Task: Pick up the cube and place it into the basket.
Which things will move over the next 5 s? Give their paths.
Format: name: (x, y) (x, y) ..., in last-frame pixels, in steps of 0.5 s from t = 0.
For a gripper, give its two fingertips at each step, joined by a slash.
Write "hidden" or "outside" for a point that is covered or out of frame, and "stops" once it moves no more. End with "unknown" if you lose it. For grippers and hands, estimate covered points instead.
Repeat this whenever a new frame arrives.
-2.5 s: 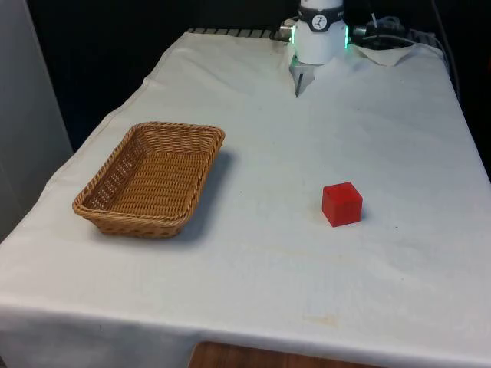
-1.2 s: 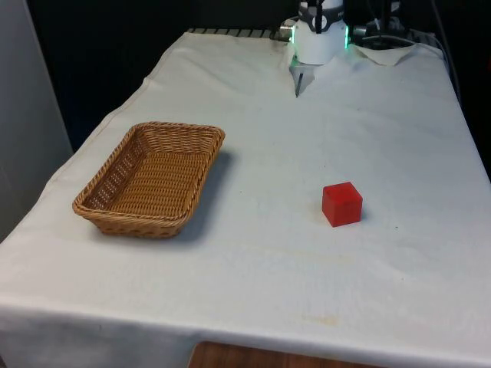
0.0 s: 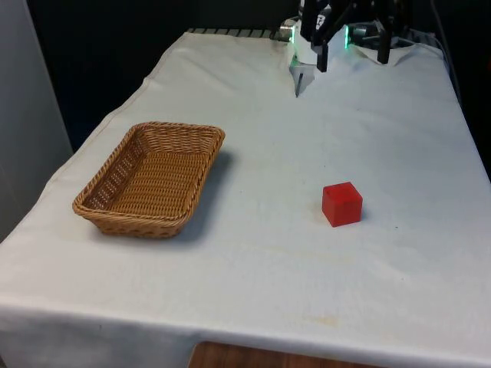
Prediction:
black two-finger gripper: (322, 70)/(383, 62) (327, 86)/(386, 77) (332, 102)/(390, 91) (338, 118)/(394, 106) (338, 138)/(393, 126) (339, 158)/(392, 145) (337, 173)/(390, 159) (334, 183)/(385, 170) (330, 194)/(381, 180) (323, 198)/(374, 184) (316, 202)/(367, 188)

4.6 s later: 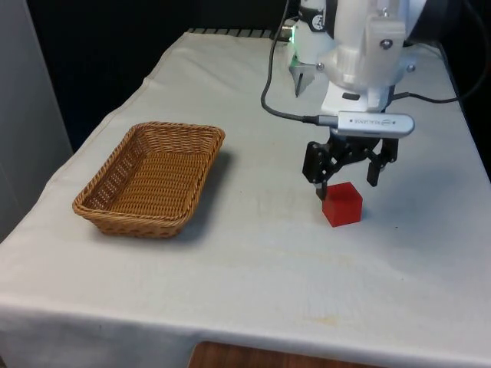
red cube: (342, 204) (342, 204) (342, 204) (342, 204) (342, 204) (343, 204) (346, 190) (350, 166) (356, 135) (361, 100) (361, 71)
black two-finger gripper: (321, 199)/(372, 184) (315, 202)/(365, 189) (317, 212)/(367, 197) (318, 219)/(367, 204) (319, 219)/(367, 204) (324, 219)/(361, 207) (329, 206)/(362, 196) (334, 184)/(367, 174) (338, 153)/(373, 143) (340, 121)/(378, 110) (340, 92)/(378, 81)

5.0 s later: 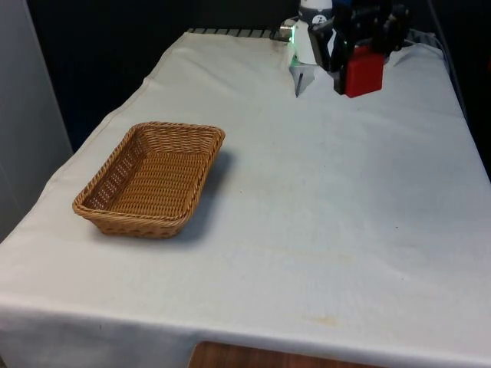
red cube: (361, 71) (353, 53) (348, 52) (330, 58) (305, 68) (286, 74) (270, 79) (255, 85) (236, 92) (215, 98) (190, 103)
black two-finger gripper: (340, 92)/(378, 81) (331, 74)/(371, 65) (325, 74)/(366, 65) (309, 79)/(350, 71) (287, 88)/(326, 81) (268, 93)/(307, 87) (252, 98)/(291, 93) (239, 102)/(276, 100) (218, 108)/(255, 109) (196, 112)/(232, 117) (173, 116)/(208, 120)

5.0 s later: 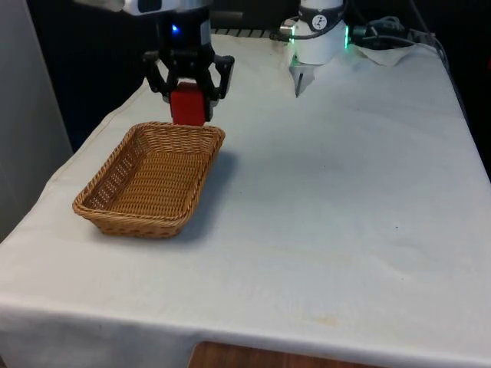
red cube: (190, 103) (163, 111) (151, 116) (153, 126) (156, 143) (160, 158) (162, 163) (164, 168) stops
black two-finger gripper: (173, 116)/(208, 120) (148, 122)/(181, 127) (136, 128)/(169, 132) (138, 137)/(170, 140) (142, 153)/(173, 156) (147, 168)/(178, 170) (143, 166)/(180, 168) (139, 163)/(182, 167) (133, 152)/(180, 156) (125, 129)/(175, 132) (126, 106)/(178, 108)

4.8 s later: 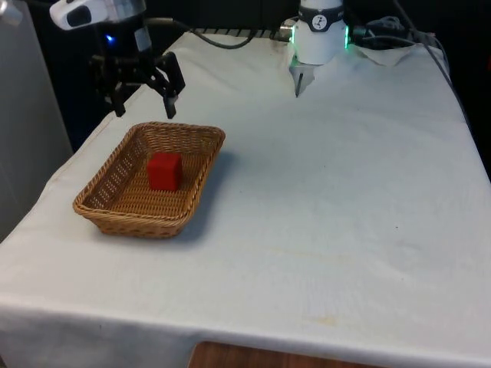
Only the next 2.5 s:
black two-finger gripper: (120, 114)/(171, 117) (135, 94)/(189, 94) (150, 74)/(208, 72) (184, 68)/(242, 64) (218, 62)/(277, 55) (245, 57)/(305, 48)

